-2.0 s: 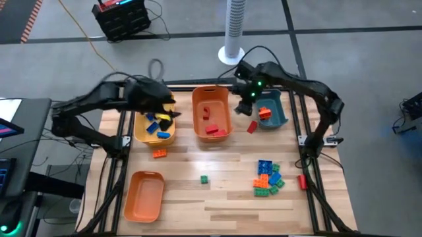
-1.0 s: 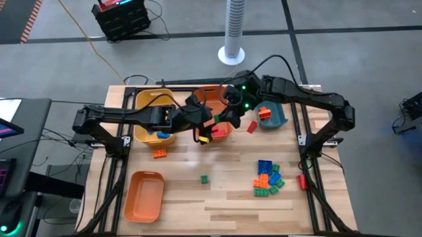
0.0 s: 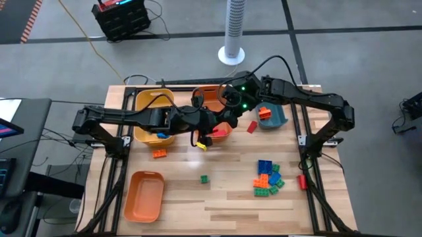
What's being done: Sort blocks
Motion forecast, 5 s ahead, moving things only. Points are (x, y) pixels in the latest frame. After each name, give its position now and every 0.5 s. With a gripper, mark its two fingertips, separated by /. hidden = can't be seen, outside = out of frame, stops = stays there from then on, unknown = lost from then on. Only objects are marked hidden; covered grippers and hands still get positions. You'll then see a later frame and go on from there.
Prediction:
robot's left gripper: (219, 114)/(221, 121) (212, 117)/(214, 123) (170, 181)/(172, 186) (147, 197)/(153, 200) (143, 189)/(154, 194) (197, 162)/(204, 171) (209, 169)/(211, 180) (206, 174)/(207, 185) (205, 175)/(206, 185) (202, 177)/(203, 181) (159, 206)/(159, 210)
robot's right gripper: (215, 121)/(217, 117) (235, 114)/(237, 107) (248, 101)/(251, 94) (248, 106)/(250, 97) (250, 117)/(251, 107) (255, 130)/(256, 122) (268, 125)/(269, 118) (270, 126)/(271, 119) (270, 126)/(271, 119) (269, 125)/(270, 118) (263, 126)/(264, 119)

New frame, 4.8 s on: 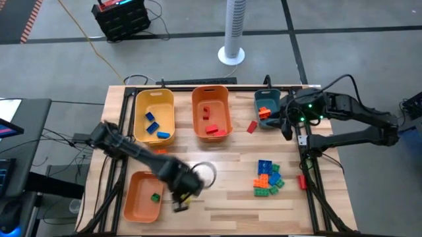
long orange block: (160, 153) (160, 153) (160, 153) hidden (160, 153) (160, 153) (160, 153) (160, 152) (159, 152) (159, 153) (168, 155)
robot's left gripper: (179, 193)/(180, 197) (147, 202)/(149, 206) (142, 188)/(149, 196) (161, 163)/(165, 171) (162, 152)/(161, 160) (159, 155)/(158, 163) (154, 152)/(153, 161) (168, 150)/(163, 158) (166, 150)/(161, 155) (161, 151)/(156, 156) (177, 152)/(172, 157)
robot's right gripper: (266, 124)/(267, 118) (263, 129)/(264, 122) (263, 127)/(264, 121) (255, 127)/(256, 121) (250, 130)/(252, 124) (249, 129)/(252, 123) stops

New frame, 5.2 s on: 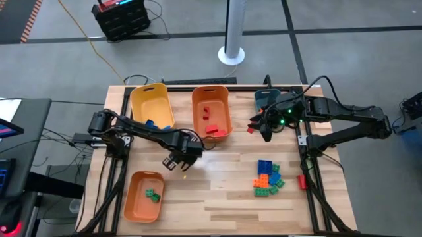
long orange block: (173, 156) (181, 157) (182, 157) (183, 157) (184, 157) (185, 159) (189, 163) (188, 163) (187, 163) (187, 161) (208, 145)
robot's left gripper: (184, 152)/(179, 157) (183, 157)/(185, 163) (182, 148)/(188, 156) (179, 153)/(184, 161) (179, 155)/(185, 162) (181, 159)/(181, 160) (184, 162)/(188, 165) (182, 157)/(193, 162) (180, 159)/(190, 165) (187, 162)/(191, 165) (207, 146)/(210, 150)
robot's right gripper: (248, 126)/(250, 121) (248, 126)/(250, 120) (248, 128)/(250, 122) (248, 130)/(250, 123) (248, 130)/(250, 124) (248, 130)/(250, 124) (248, 130)/(250, 123) (248, 131)/(250, 124) (249, 132)/(250, 125) (249, 132)/(250, 125) (246, 136)/(247, 130)

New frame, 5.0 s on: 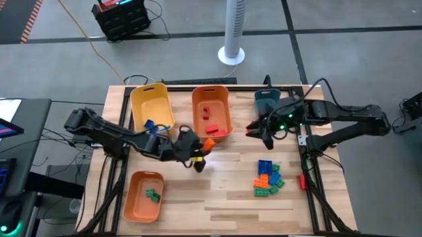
long orange block: (208, 145) (225, 140) (223, 146) (221, 153) (219, 159) (218, 161) (219, 152) (236, 134) (260, 118) (267, 117) (271, 119)
robot's left gripper: (207, 146)/(210, 150) (226, 143)/(226, 146) (223, 153)/(223, 154) (222, 155)/(222, 156) (218, 162)/(218, 163) (217, 163)/(217, 164) (219, 153)/(220, 154) (219, 124)/(221, 126) (215, 113)/(217, 115) (196, 116)/(198, 122) (192, 113)/(192, 122)
robot's right gripper: (246, 136)/(247, 130) (242, 141)/(240, 127) (238, 154)/(234, 139) (230, 153)/(226, 139) (221, 160)/(216, 146) (220, 164)/(217, 155) (221, 153)/(219, 148) (237, 133)/(236, 128) (263, 109)/(265, 106) (268, 119)/(272, 113) (265, 139)/(273, 133)

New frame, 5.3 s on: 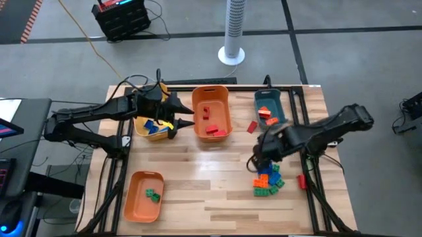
long dark blue block: (262, 167) (263, 167) (265, 166) (265, 166) (261, 165) (257, 164) (256, 164) (257, 163) (254, 163) hidden hidden
robot's left gripper: (194, 114)/(195, 123) (191, 118)/(191, 128) (179, 122)/(178, 133) (177, 119)/(176, 130) (177, 118)/(176, 129) (177, 116)/(177, 128) (177, 117)/(177, 128) (177, 117)/(177, 128) (177, 116)/(177, 127) (177, 116)/(177, 127) (185, 119)/(185, 129)
robot's right gripper: (261, 162)/(270, 157) (252, 172)/(260, 165) (251, 171)/(259, 167) (249, 173)/(257, 170) (262, 168)/(269, 164) (250, 166)/(257, 162) (249, 165)/(256, 161) (250, 165)/(257, 161) (249, 163)/(253, 160) (249, 156)/(252, 153) (265, 121)/(269, 120)

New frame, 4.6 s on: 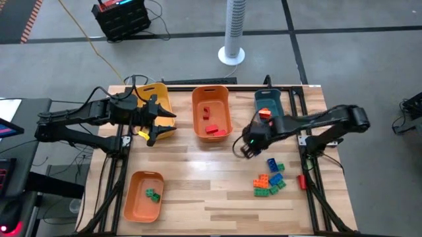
long dark blue block: hidden hidden (266, 105) (268, 106) (268, 106) (274, 107) (274, 108) (268, 105) (265, 115) stops
robot's left gripper: (177, 116)/(177, 127) (192, 121)/(192, 131) (234, 105)/(236, 114) (255, 106)/(258, 114) (259, 99)/(264, 106) (262, 102)/(265, 110) (265, 97)/(269, 103) (265, 98)/(269, 104) (262, 95)/(266, 102) (256, 98)/(260, 106) (241, 93)/(244, 100)
robot's right gripper: (251, 150)/(254, 148) (267, 117)/(271, 116) (269, 105)/(273, 103) (268, 99)/(273, 98) (266, 105)/(270, 104) (268, 103)/(272, 103) (273, 114)/(276, 110) (267, 107)/(269, 102) (271, 102)/(274, 97) (271, 113)/(274, 109) (273, 113)/(276, 110)

